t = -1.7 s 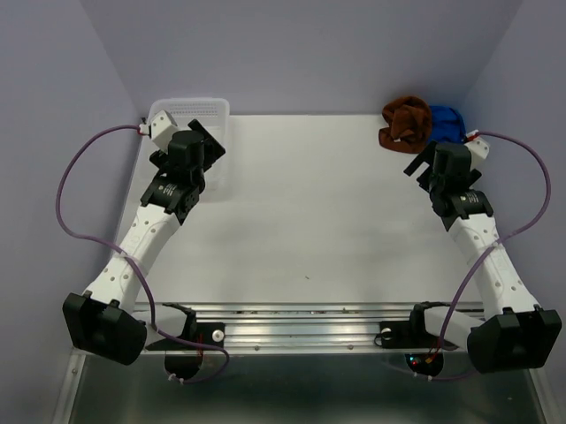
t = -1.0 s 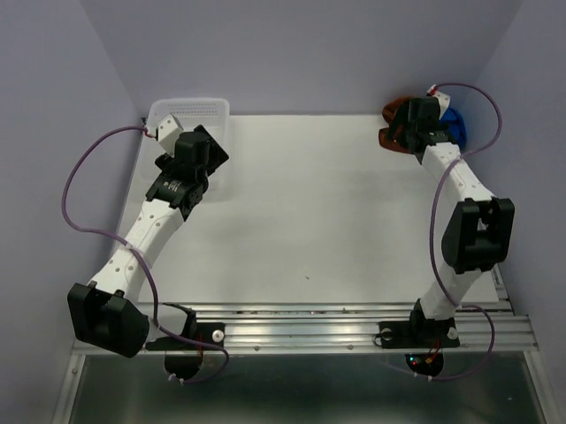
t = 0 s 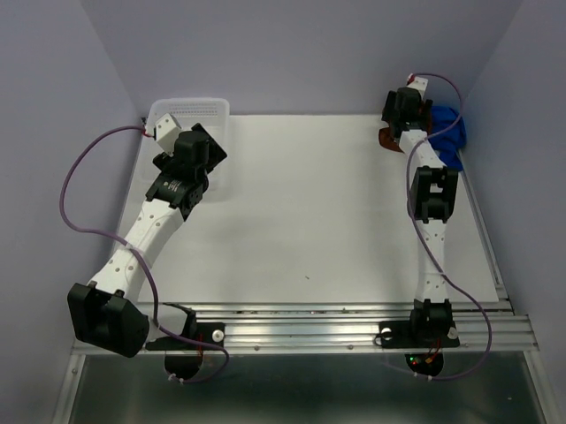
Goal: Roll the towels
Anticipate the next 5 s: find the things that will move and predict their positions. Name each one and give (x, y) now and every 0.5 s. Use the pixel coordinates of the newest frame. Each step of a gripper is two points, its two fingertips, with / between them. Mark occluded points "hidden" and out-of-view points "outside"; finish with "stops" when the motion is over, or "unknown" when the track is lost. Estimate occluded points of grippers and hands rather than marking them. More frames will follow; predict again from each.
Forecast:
brown towel: (406, 125) (405, 121) (403, 116) (352, 107) (331, 153) (321, 183) (326, 181) (326, 181) (326, 181) (326, 181) (322, 182)
robot's left gripper: (188, 167)/(213, 147) (188, 170)/(213, 151) (190, 168)/(215, 149) (191, 174)/(216, 155) (181, 181)/(206, 161) (207, 194)/(232, 179) (224, 222)/(248, 206) (231, 223)/(249, 209) (244, 214)/(250, 209) (244, 211)/(244, 211) (235, 208)/(235, 208)
robot's right gripper: (396, 112)/(420, 118) (406, 117)/(408, 118) (410, 81)/(412, 81) (351, 50)/(353, 50) (337, 58)/(338, 58) (388, 160)/(412, 172) (391, 166)/(416, 179) (390, 167)/(415, 180) (392, 172)/(418, 185) (371, 189)/(400, 192) (355, 215)/(381, 204)

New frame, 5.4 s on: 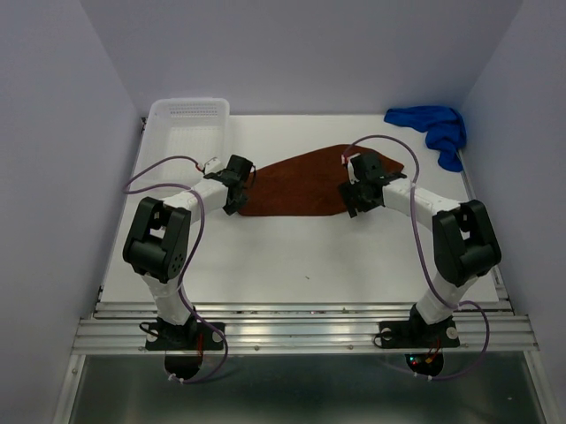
brown towel: (322, 182) (322, 182) (322, 182) (322, 179) (327, 171) (341, 187) (343, 219) (334, 223) (339, 201) (342, 184) (343, 189)
robot's left gripper: (235, 207)/(235, 207) (235, 207)/(235, 207) (234, 206)/(234, 206) (234, 190)/(234, 190) (209, 140)/(209, 140) (199, 157)/(199, 157) (200, 184)/(200, 184) (234, 189)/(234, 189) (245, 157)/(245, 157) (249, 152)/(249, 152) (248, 167)/(248, 167)
robot's right gripper: (354, 211)/(375, 202) (357, 207)/(368, 203) (362, 202)/(362, 202) (382, 175)/(382, 175) (453, 136)/(453, 136) (506, 158)/(506, 158) (503, 192)/(503, 192) (441, 187)/(441, 187) (442, 164)/(442, 164) (443, 148)/(443, 148) (440, 164)/(440, 164)

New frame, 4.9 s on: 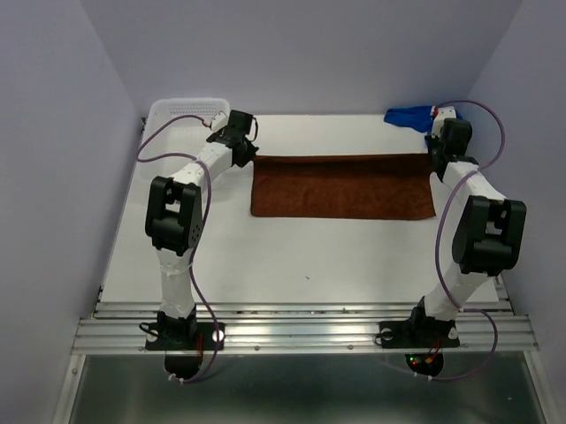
brown towel: (343, 187) (343, 194) (344, 197) stops
robot's left gripper: (249, 158)/(249, 158) (249, 177)/(249, 177) (249, 185)/(249, 185) (250, 195)/(250, 195) (250, 197)/(250, 197) (249, 204)/(249, 204) (233, 209)/(256, 194) (254, 184)/(279, 172) (251, 193)/(275, 182) (248, 192)/(272, 182) (243, 189)/(268, 178)
robot's right gripper: (442, 156)/(442, 156) (444, 179)/(444, 179) (446, 184)/(446, 184) (445, 194)/(445, 194) (442, 204)/(442, 204) (435, 209)/(444, 210) (423, 190)/(454, 192) (419, 175)/(446, 187) (423, 200)/(449, 211) (425, 203)/(444, 211) (429, 205)/(432, 207)

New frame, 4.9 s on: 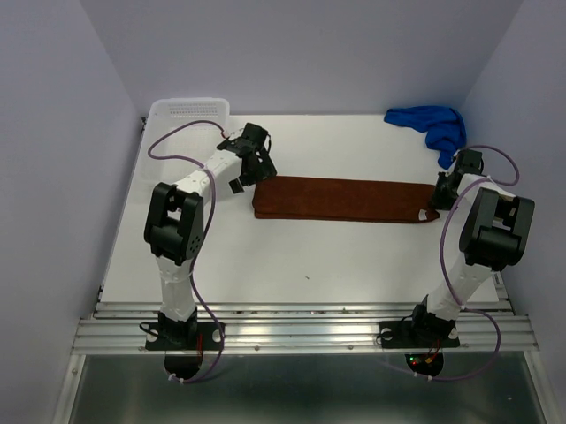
brown towel: (346, 200) (349, 199) (352, 199) (355, 198) (352, 196) (340, 195) (328, 194) (321, 194) (316, 194) stops
robot's left gripper: (244, 190)/(268, 179) (245, 195)/(264, 187) (255, 202)/(266, 198) (268, 201)/(270, 200) stops
robot's right gripper: (429, 205)/(433, 207) (435, 204)/(436, 205) (439, 197)/(440, 197) (440, 191)/(442, 192) (420, 176)/(421, 176) (365, 167)/(366, 167) (328, 168)/(329, 168) (308, 170)/(309, 169) (298, 170)/(299, 170) (292, 175)/(293, 175) (283, 185)/(284, 185)

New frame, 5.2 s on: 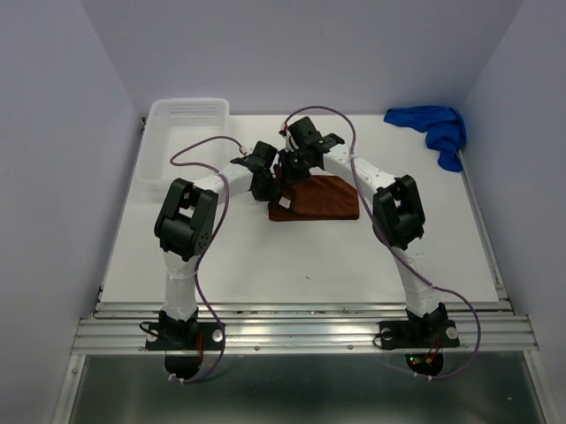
brown towel: (312, 197) (311, 197) (309, 198) (309, 198) (309, 198) (308, 199) (305, 201) (305, 200) (305, 199) (299, 201) (290, 202)
robot's left gripper: (271, 199)/(271, 199) (267, 200)/(268, 199) (259, 201)/(265, 198) (242, 196)/(263, 186) (285, 173)/(311, 166) (276, 211)/(301, 204) (270, 209)/(296, 202) (269, 202)/(294, 193) (274, 190)/(297, 181) (290, 171)/(313, 169) (293, 168)/(315, 168)
robot's right gripper: (281, 187)/(282, 187) (274, 189)/(281, 188) (272, 183)/(291, 181) (302, 159)/(329, 158) (326, 164)/(353, 166) (339, 168)/(366, 171) (330, 175)/(354, 175) (318, 180)/(339, 177) (320, 203)/(343, 202) (294, 237)/(318, 233) (266, 242)/(288, 229)

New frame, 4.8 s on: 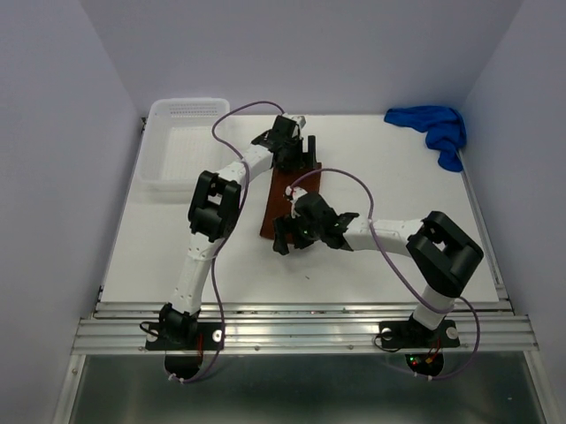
robot's left gripper: (293, 168)/(316, 168) (282, 160)/(306, 159) (251, 149)/(278, 141) (233, 236)/(257, 222) (231, 236)/(255, 221) (232, 239)/(256, 224) (235, 238)/(259, 223) (240, 238)/(263, 223) (245, 234)/(268, 220) (252, 227)/(275, 215) (255, 233)/(277, 223)
robot's right gripper: (273, 248)/(295, 238) (275, 228)/(297, 210) (300, 229)/(311, 200) (292, 242)/(300, 213) (296, 255)/(303, 230) (298, 255)/(305, 237) (300, 242)/(302, 237) (303, 235)/(304, 235) (306, 230)/(307, 230) (307, 224)/(308, 224) (311, 223)/(311, 223)

